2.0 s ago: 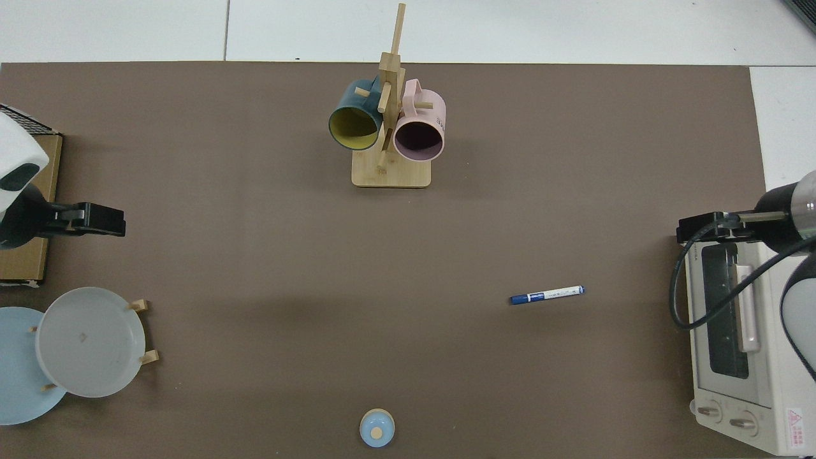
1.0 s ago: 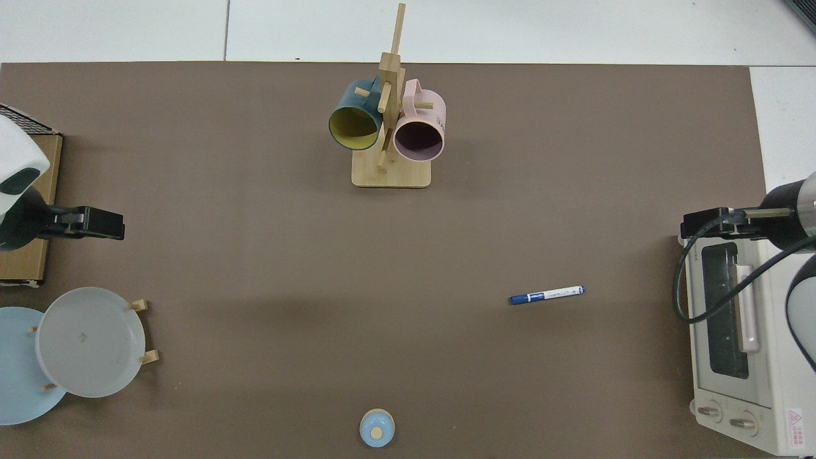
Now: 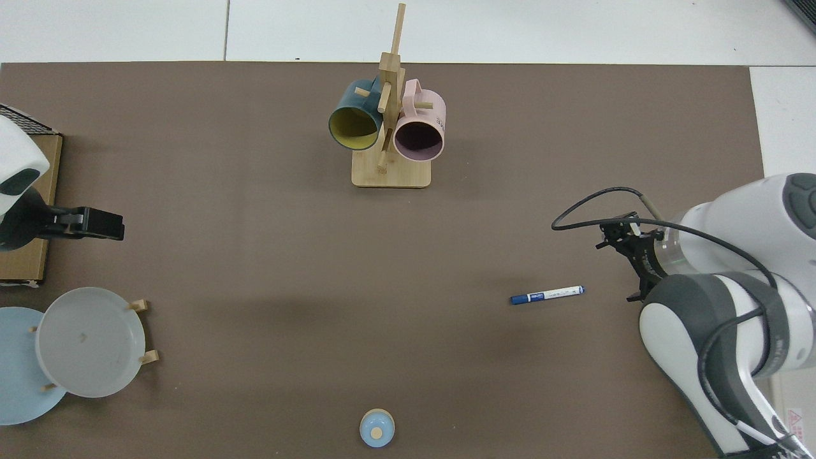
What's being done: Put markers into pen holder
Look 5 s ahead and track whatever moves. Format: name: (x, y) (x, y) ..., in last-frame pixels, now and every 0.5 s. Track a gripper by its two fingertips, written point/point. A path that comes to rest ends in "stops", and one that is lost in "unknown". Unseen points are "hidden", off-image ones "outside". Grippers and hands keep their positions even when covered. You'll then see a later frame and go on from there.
blue-capped white marker: (547, 295) (547, 295) (547, 295) (547, 295) (547, 297) (535, 284) (504, 247) (438, 233) (349, 239) (299, 249) (278, 298)
robot's left gripper: (119, 232)/(53, 232) (120, 233)/(53, 232) (120, 233)/(53, 232) (120, 233)/(53, 232) (121, 234)/(54, 233) (121, 234)/(55, 234) (117, 239)/(53, 228) (106, 273)/(52, 243) (142, 281)/(99, 237) (176, 256)/(156, 191) (179, 228)/(190, 159)
robot's right gripper: (630, 297)/(601, 249) (600, 309)/(583, 262) (580, 316)/(571, 271) (576, 321)/(567, 277) (572, 311)/(566, 286) (568, 297)/(566, 289) (525, 253)/(524, 243) (465, 238)/(465, 228) (368, 256)/(370, 245) (325, 263)/(329, 252) (320, 307)/(318, 297)

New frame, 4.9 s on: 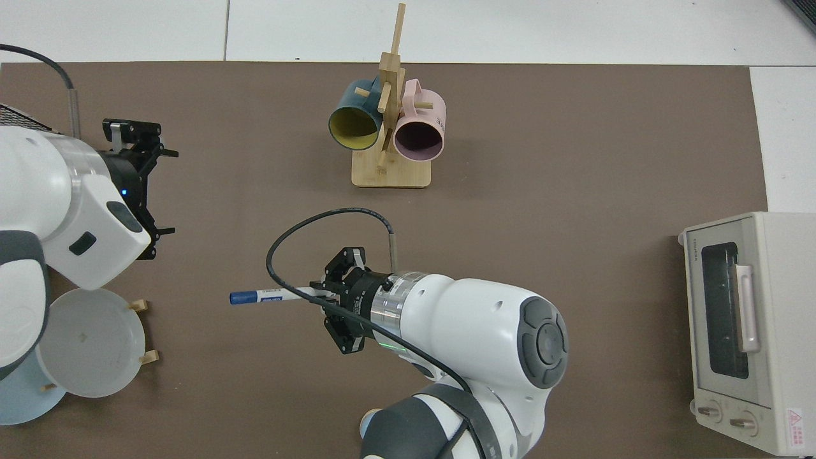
blue-capped white marker: (277, 295) (282, 311) (280, 282) (274, 272) (272, 266) (273, 264) (270, 262) (219, 251) (126, 243) (31, 236) hidden
robot's left gripper: (170, 226)/(174, 156) (190, 262)/(205, 197) (194, 289)/(199, 222) (218, 295)/(223, 229) (232, 276)/(233, 254) (231, 269)/(232, 260) (227, 267)/(227, 259) (185, 263)/(185, 255) (80, 259)/(79, 251) outside outside
robot's right gripper: (316, 300)/(315, 289) (321, 307)/(319, 296) (319, 283)/(319, 272) (305, 275)/(306, 263) (305, 274)/(306, 262) (304, 271)/(305, 260) (310, 292)/(312, 244) (389, 289)/(378, 233) (512, 262)/(480, 218) (650, 236)/(598, 211) (721, 237)/(658, 228)

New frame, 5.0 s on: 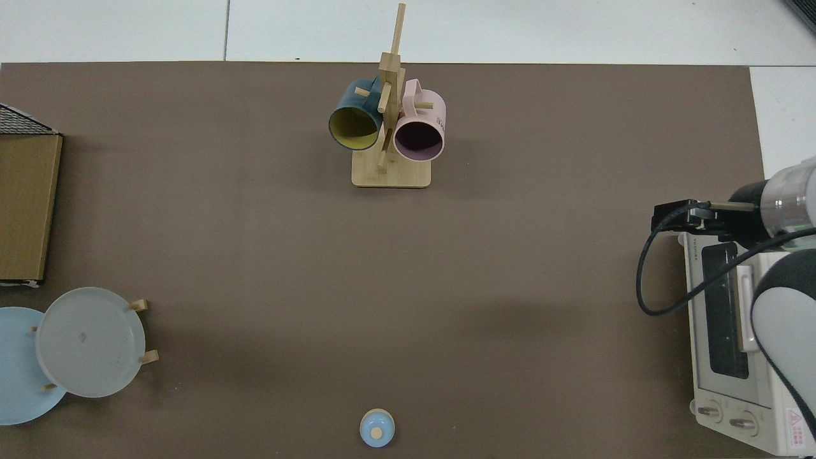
robot's left gripper: outside outside outside outside outside outside (59, 232)/(15, 191) (122, 232)/(62, 209) (150, 244)/(87, 240) (140, 235)/(78, 228) (120, 228)/(53, 221)
robot's right gripper: (717, 235)/(655, 226) (725, 248)/(662, 241) (744, 248)/(677, 240) (746, 248)/(679, 239) (752, 248)/(685, 239) (752, 241)/(686, 232) (760, 235)/(694, 225) stops

